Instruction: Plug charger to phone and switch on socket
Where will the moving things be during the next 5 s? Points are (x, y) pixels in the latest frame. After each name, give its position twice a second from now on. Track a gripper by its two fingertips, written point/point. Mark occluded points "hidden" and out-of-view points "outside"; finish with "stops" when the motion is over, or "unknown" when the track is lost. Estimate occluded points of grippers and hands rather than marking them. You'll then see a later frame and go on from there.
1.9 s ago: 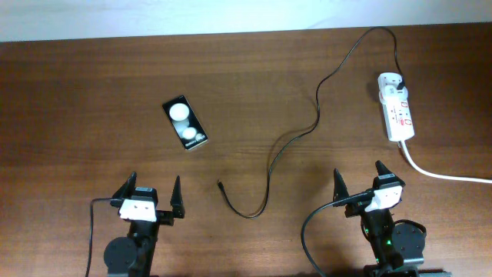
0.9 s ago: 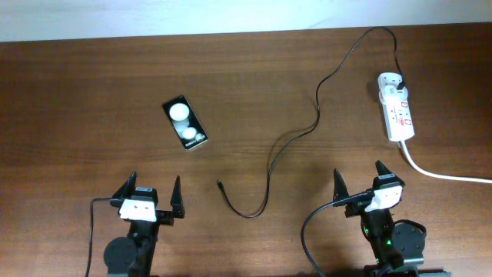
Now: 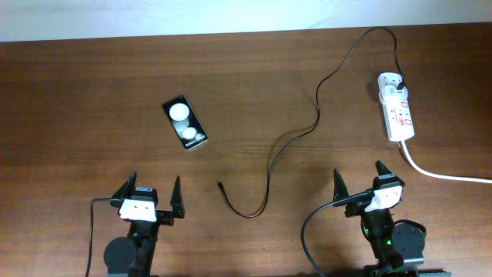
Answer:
robot's left gripper: (136, 173)/(177, 177) (136, 173)/(177, 177) (136, 173)/(177, 177) (145, 173)/(185, 180) (137, 148)/(181, 161) (149, 107)/(187, 115) (162, 110)/(195, 114) (174, 110)/(181, 110) (171, 114)/(175, 113) (170, 122)/(176, 120) (175, 132)/(207, 124)

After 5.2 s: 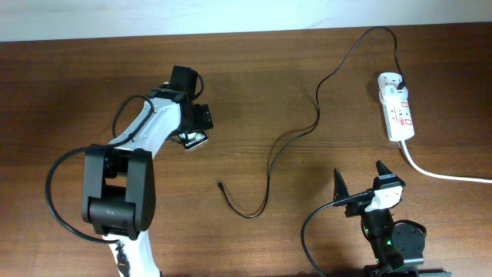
black smartphone: (185, 122) (186, 123) (187, 126) (187, 157) (187, 158) (187, 158) (188, 158) (189, 157) (190, 157) stops
robot's left gripper: (172, 132)/(204, 123) (174, 134)/(205, 124) (179, 135)/(202, 128) (179, 167)/(203, 160) (174, 160)/(206, 151) (175, 160)/(208, 151) (177, 159)/(209, 151) (179, 155)/(211, 147) (178, 155)/(210, 148) stops

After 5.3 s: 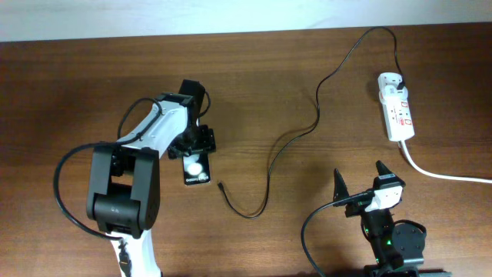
robot's left gripper: (183, 158)/(209, 153) (179, 153)/(205, 146) (174, 154)/(206, 145) (174, 154)/(206, 145) (174, 152)/(206, 143) (174, 151)/(206, 143) (177, 151)/(203, 144) (175, 154)/(205, 146) (177, 154)/(205, 147) stops

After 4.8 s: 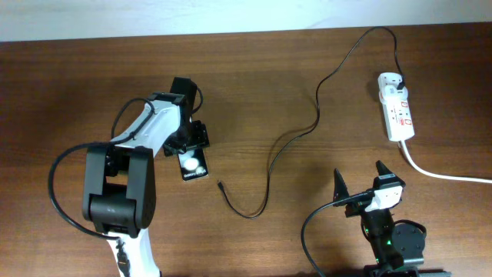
black smartphone: (190, 153) (190, 153) (192, 153) (197, 149) (206, 141) (214, 134) (214, 134) (214, 134) (214, 134) (213, 133) (213, 126)
robot's left gripper: (179, 153)/(203, 147) (179, 154)/(203, 148) (179, 154)/(203, 148) (187, 151)/(210, 144) (208, 135)/(222, 129) stops
robot's right gripper: (337, 170)/(377, 163) (337, 170)/(377, 163) (337, 170)/(377, 163) (337, 170)/(377, 163) (337, 170)/(377, 163) (337, 170)/(377, 163) (343, 163)/(384, 154) (291, 138)/(313, 135) (208, 147)/(230, 141) (209, 145)/(218, 144) (214, 145)/(215, 145)

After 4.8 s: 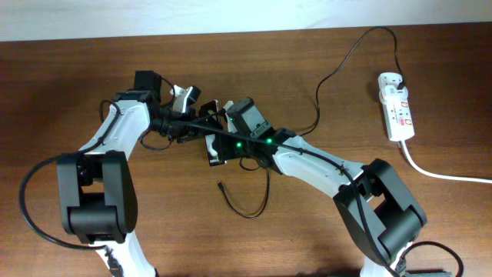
black smartphone: (214, 133) (213, 115) (200, 106) (197, 102) (199, 114) (205, 137) (208, 148) (201, 135) (200, 132) stops
robot's left gripper: (207, 133)/(222, 128) (206, 113)/(210, 114) (201, 96)/(203, 101) (202, 97)/(202, 97) (198, 101)/(198, 101) (211, 140)/(212, 140) (210, 144)/(210, 144) (198, 130)/(198, 130) (203, 127)/(203, 127) stops
robot's right gripper: (213, 145)/(215, 145) (213, 128)/(214, 128) (201, 118)/(201, 118) (199, 122)/(201, 117) (227, 111)/(237, 101) (280, 152)/(310, 151) (282, 154)/(313, 152) (240, 171)/(271, 162) (230, 174)/(259, 164) stops

